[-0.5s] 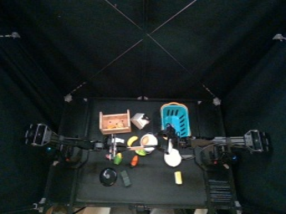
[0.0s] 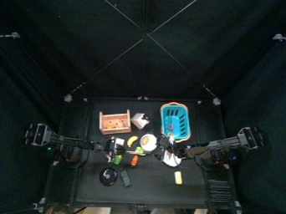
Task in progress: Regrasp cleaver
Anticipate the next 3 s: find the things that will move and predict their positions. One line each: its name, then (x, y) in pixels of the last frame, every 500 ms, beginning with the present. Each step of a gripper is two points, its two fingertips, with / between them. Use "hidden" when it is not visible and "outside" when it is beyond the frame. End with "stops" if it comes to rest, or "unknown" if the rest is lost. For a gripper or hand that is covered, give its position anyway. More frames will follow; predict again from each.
right gripper: (155, 155)/(157, 145) (152, 157)/(154, 147) (150, 159)/(151, 149) (147, 159)/(147, 151) (145, 157)/(145, 153) stops

